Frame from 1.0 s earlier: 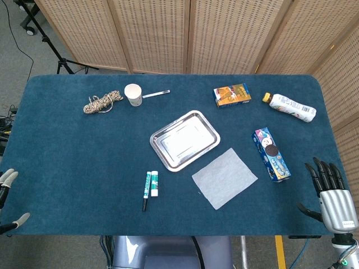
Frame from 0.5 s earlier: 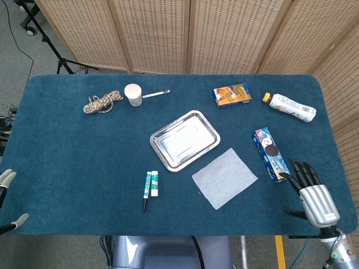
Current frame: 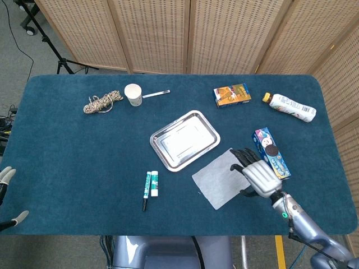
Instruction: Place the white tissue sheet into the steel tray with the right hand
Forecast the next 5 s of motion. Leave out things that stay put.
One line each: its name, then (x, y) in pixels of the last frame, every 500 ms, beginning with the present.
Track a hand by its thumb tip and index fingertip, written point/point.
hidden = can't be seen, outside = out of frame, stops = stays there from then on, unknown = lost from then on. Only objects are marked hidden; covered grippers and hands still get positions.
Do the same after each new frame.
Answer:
white tissue sheet: (224, 178) (224, 178) (224, 178) (224, 178) (225, 179) (222, 178) (202, 160) (187, 146) (185, 145) stops
left hand: (28, 211)/(15, 170) (28, 209)/(15, 168) (29, 208)/(17, 167) (29, 208)/(16, 166) (29, 208)/(16, 166) (29, 208)/(16, 166) (28, 207)/(16, 166) (28, 205)/(16, 163) (28, 202)/(15, 161) (27, 202)/(14, 160) (30, 203)/(17, 162)
right hand: (241, 192)/(231, 169) (209, 178)/(198, 160) (203, 181)/(191, 164) (201, 181)/(190, 164) (199, 177)/(190, 162) (198, 174)/(191, 163) (179, 161)/(172, 151) (162, 146)/(156, 138) (158, 143)/(153, 136) (157, 142)/(151, 135) (153, 144)/(141, 124)

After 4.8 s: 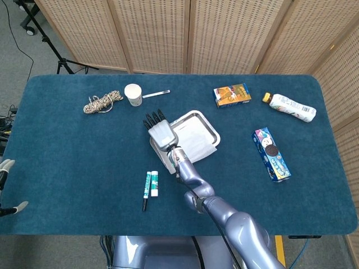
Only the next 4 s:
left hand: (28, 202)/(15, 161) (32, 205)/(21, 163) (36, 208)/(27, 166) stops
right hand: (155, 140)/(144, 121) (151, 150)/(136, 129) (173, 161)/(161, 142) (180, 161)/(171, 147) (186, 161)/(179, 150) (187, 160)/(181, 147) (184, 164)/(180, 145) (185, 164)/(181, 143) (183, 163)/(178, 141)

